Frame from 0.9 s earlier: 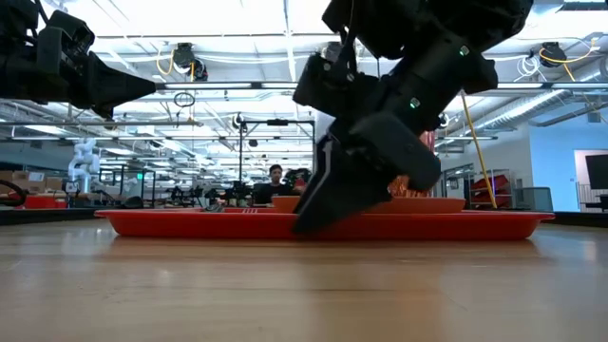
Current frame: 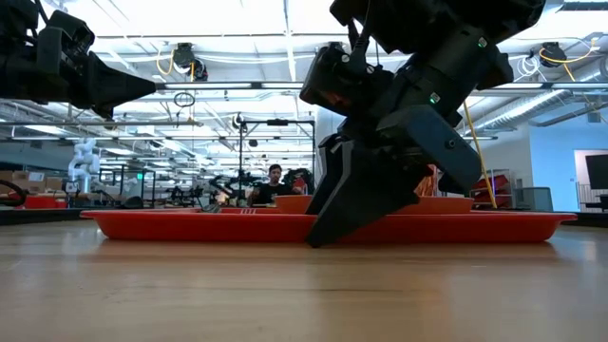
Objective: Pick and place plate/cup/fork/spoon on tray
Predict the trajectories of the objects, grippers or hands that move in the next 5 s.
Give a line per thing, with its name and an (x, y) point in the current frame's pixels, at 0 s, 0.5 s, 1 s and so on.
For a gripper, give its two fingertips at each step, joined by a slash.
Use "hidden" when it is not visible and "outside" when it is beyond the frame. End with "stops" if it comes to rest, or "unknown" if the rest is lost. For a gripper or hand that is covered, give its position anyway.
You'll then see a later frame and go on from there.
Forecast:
robot's right gripper: (311, 244)/(303, 236) (287, 180)/(281, 179) (396, 33)/(372, 54) (540, 31)/(539, 32) (594, 89)/(594, 89) outside outside (582, 47)/(582, 47) (569, 53)/(569, 53) (552, 62)/(552, 62) (544, 124)/(544, 124)

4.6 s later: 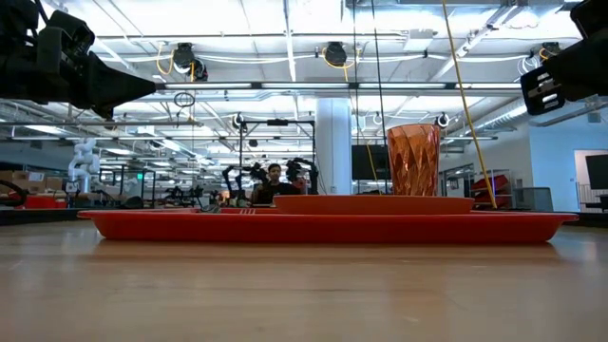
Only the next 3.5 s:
robot's right gripper: (548, 68)/(548, 68) (546, 136)/(546, 136) (524, 126)/(524, 126) (498, 88)/(498, 88) (498, 85)/(498, 85) stops

